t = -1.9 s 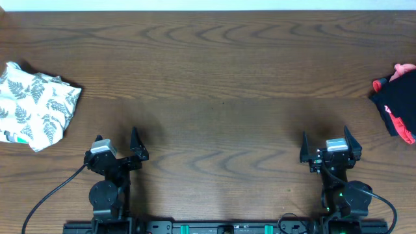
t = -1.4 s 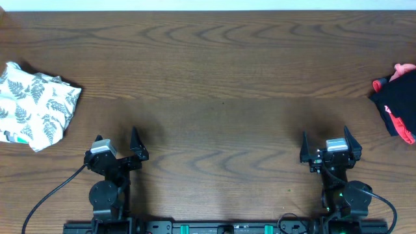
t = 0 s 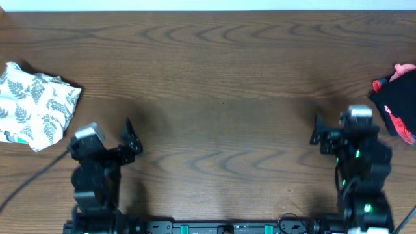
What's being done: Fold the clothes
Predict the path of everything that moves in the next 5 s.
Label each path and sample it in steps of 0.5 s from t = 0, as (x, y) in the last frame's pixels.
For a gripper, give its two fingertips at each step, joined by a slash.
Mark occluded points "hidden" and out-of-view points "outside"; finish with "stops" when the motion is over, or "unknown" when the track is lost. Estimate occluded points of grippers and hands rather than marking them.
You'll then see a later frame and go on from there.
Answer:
robot's left gripper: (96, 124)/(131, 116) (92, 114)/(129, 103) (95, 115)/(131, 104) (99, 107)/(135, 97) stops
robot's right gripper: (319, 115)/(357, 116) (313, 97)/(350, 97) (397, 93)/outside outside (411, 121)/outside outside outside outside outside outside outside

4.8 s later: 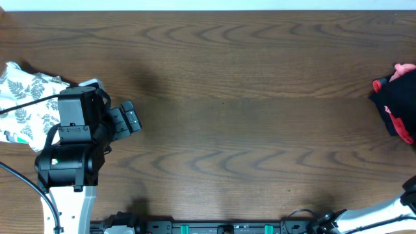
black t-shirt: (400, 101) (400, 98) (399, 100) (395, 90) (387, 76) (402, 68) (399, 68) (384, 99) (382, 109) stops
robot's right gripper: outside outside outside outside outside (375, 41)/(375, 41) (391, 56)/(391, 56) (372, 50)/(378, 50) (374, 66)/(390, 67) (369, 100)/(380, 102) (365, 103)/(383, 107)

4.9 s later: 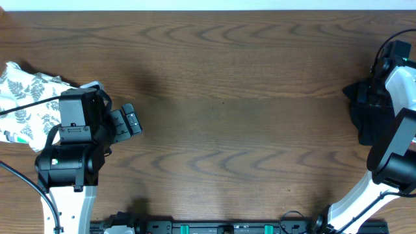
black t-shirt: (382, 109) (382, 109) (380, 110) (376, 93) (372, 72) (362, 48) (328, 90) (293, 131) (280, 147) stops
robot's left gripper: (100, 112)/(136, 102) (100, 112)/(136, 102) (100, 112)/(136, 102) (100, 112)/(136, 102) (100, 112)/(136, 102) (100, 112)/(137, 103) (100, 112)/(137, 103) (105, 112)/(141, 103) (159, 127)/(188, 123) (202, 138)/(227, 139) (206, 137)/(231, 140)
robot's right gripper: (366, 104)/(381, 107) (360, 110)/(377, 113) (369, 111)/(369, 111) outside outside (297, 34)/(297, 34) (317, 72)/(324, 70) (318, 88)/(327, 87) (309, 112)/(320, 111) (305, 124)/(316, 124) (305, 124)/(316, 124)

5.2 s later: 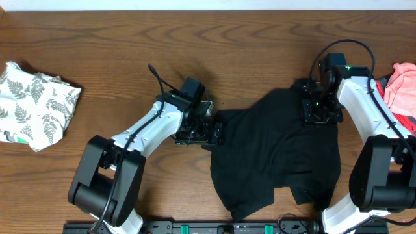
black t-shirt: (280, 147) (280, 147) (280, 147) (279, 144) (278, 143) (278, 143) (278, 143) (278, 141) (277, 134) (262, 127) (248, 125)
robot's left gripper: (204, 136)/(229, 138) (209, 137)/(233, 139) (223, 135)/(223, 135) (195, 77)/(196, 77) (205, 126)/(223, 125) (213, 149)/(231, 149) (223, 155)/(240, 154) (233, 158)/(234, 158) (225, 130)/(225, 130) (188, 80)/(189, 80) (181, 75)/(182, 74)
robot's right gripper: (305, 124)/(316, 125) (305, 125)/(316, 125) (305, 126)/(316, 126) (305, 125)/(316, 125) (305, 124)/(316, 125) (305, 125)/(316, 125) (305, 125)/(316, 125) (305, 125)/(316, 125) (307, 121)/(316, 122) (307, 112)/(323, 111) (276, 154)/(290, 151)

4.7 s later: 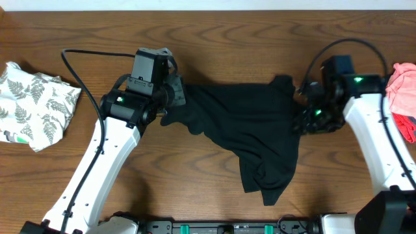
black t-shirt: (250, 125) (246, 125) (246, 127) (246, 129) (246, 128) (246, 127) (241, 121) (234, 109) (201, 99) (191, 98) (188, 98)
robot's left gripper: (185, 79)/(186, 79) (178, 64)/(179, 64) (178, 62)/(178, 61) (158, 90)/(181, 86) (161, 97)/(185, 95) (169, 103)/(191, 101) (185, 109)/(186, 109) (179, 82)/(179, 82) (139, 59)/(140, 59) (141, 63)/(141, 63) (141, 65)/(142, 65)
robot's right gripper: (292, 130)/(307, 129) (266, 168)/(279, 164) (261, 170)/(275, 165) (273, 173)/(274, 172) (285, 162)/(285, 162) (290, 158)/(290, 158) (290, 158)/(290, 158) (304, 117)/(304, 117) (358, 62)/(358, 62) (298, 92)/(312, 89) (249, 114)/(264, 101)

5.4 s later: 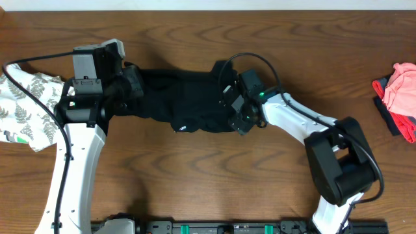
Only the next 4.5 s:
black t-shirt: (186, 98) (184, 96) (209, 97) (235, 98) (235, 82) (250, 39) (249, 75) (246, 109) stops
robot's left gripper: (141, 65)/(142, 65) (141, 67)/(142, 67) (153, 58)/(153, 58) (169, 63)/(170, 63) (162, 34)/(162, 34) outside (181, 93)/(182, 93) (173, 104)/(185, 98) (165, 118)/(185, 113) (162, 112)/(184, 113)
robot's right gripper: (233, 126)/(247, 111) (243, 114)/(243, 114) (291, 77)/(291, 77) (353, 66)/(353, 66) (335, 56)/(335, 56) (389, 13)/(389, 13) (341, 112)/(354, 112) (335, 121)/(355, 122) (308, 129)/(327, 131) (305, 134)/(324, 136)

